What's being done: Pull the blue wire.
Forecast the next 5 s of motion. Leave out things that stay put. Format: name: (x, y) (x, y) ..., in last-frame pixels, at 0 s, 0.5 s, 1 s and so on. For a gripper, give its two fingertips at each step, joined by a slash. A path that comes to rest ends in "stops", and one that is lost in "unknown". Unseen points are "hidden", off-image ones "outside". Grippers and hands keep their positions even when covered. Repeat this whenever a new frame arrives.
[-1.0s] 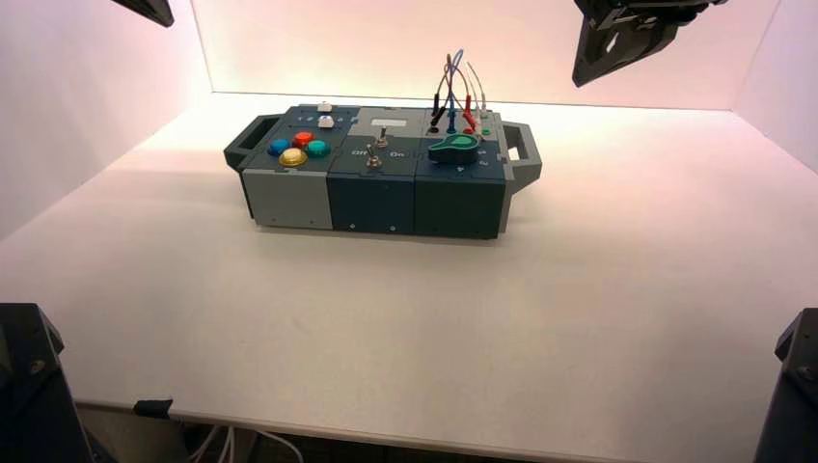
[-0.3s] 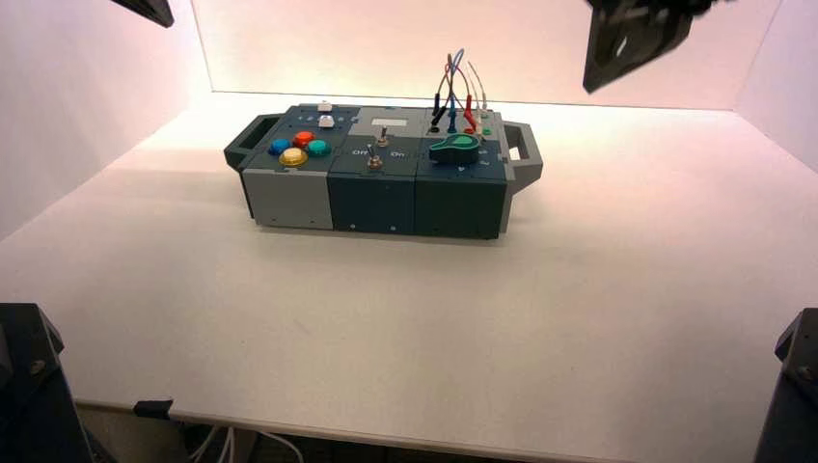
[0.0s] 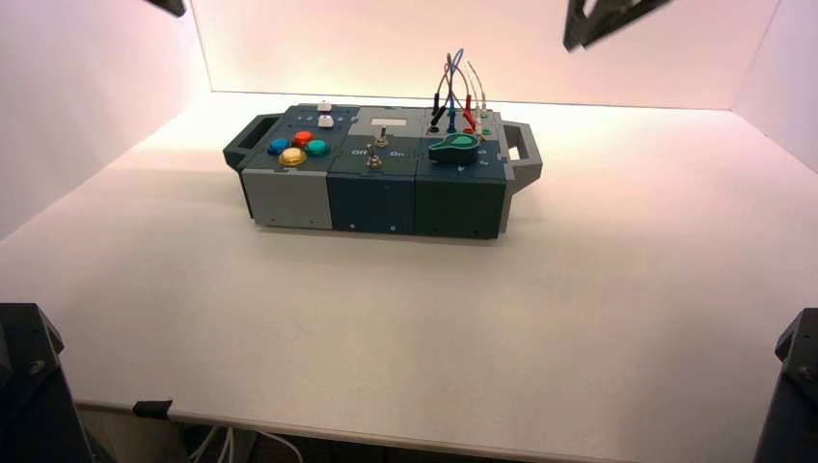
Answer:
robot's right gripper: (560, 37)/(604, 34) outside (467, 44)/(514, 48) (452, 98)/(498, 101) (438, 116)/(481, 118) (432, 110)/(470, 110) (434, 110)/(471, 107) (436, 117)/(471, 113) (438, 119)/(467, 116) (449, 120)/(457, 119) (450, 118)/(459, 117)

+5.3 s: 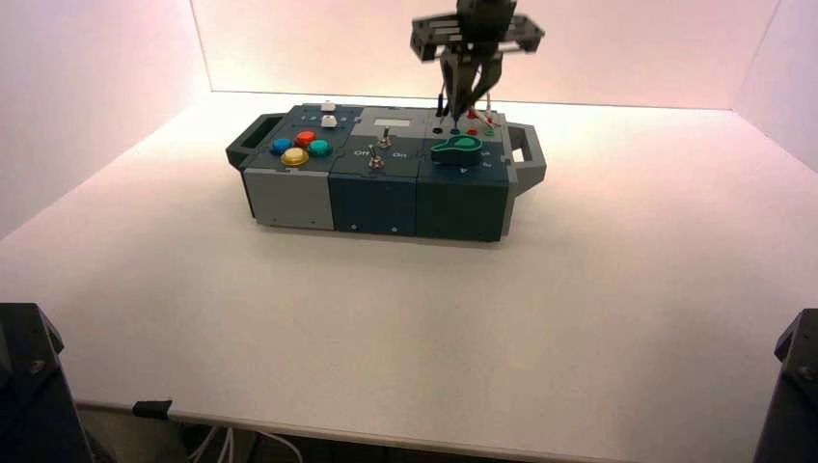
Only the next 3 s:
robot's right gripper: (452, 106)/(460, 105) (462, 97)/(471, 96) (437, 107)/(481, 104) (452, 95)/(500, 92) (478, 83)/(524, 73) (483, 82)/(528, 70) (485, 74)/(531, 62)

